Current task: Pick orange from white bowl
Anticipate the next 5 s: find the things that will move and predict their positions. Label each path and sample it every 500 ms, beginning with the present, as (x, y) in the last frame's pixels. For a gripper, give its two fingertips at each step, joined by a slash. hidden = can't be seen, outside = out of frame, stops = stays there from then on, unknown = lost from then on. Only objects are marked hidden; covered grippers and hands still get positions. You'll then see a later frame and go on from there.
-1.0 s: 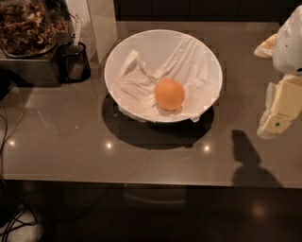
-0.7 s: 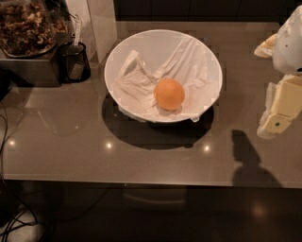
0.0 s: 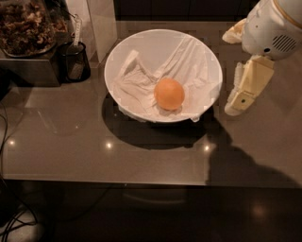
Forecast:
robot gripper: (229, 112)/(224, 38) (203, 100)/(199, 34) (200, 101)/(199, 37) (187, 101)/(188, 46) (184, 98)/(185, 52) (183, 99)/(184, 51) (174, 98)/(173, 55) (174, 99)/(172, 57) (175, 102)/(174, 62) (169, 106)/(167, 69) (161, 111)/(158, 74)

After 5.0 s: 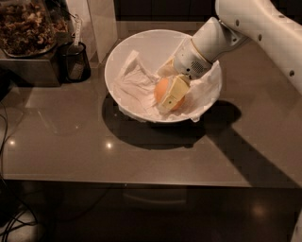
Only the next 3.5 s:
orange: (169, 95) (169, 95) (171, 93) (174, 90) (177, 87) (181, 76) (196, 73) (209, 74)
robot gripper: (161, 111)/(158, 74) (160, 107)/(159, 77) (161, 105)/(160, 77) (165, 103)/(162, 75) (168, 100)/(164, 73) (172, 90)/(165, 63) (185, 90)/(180, 58) (196, 91)/(193, 58)

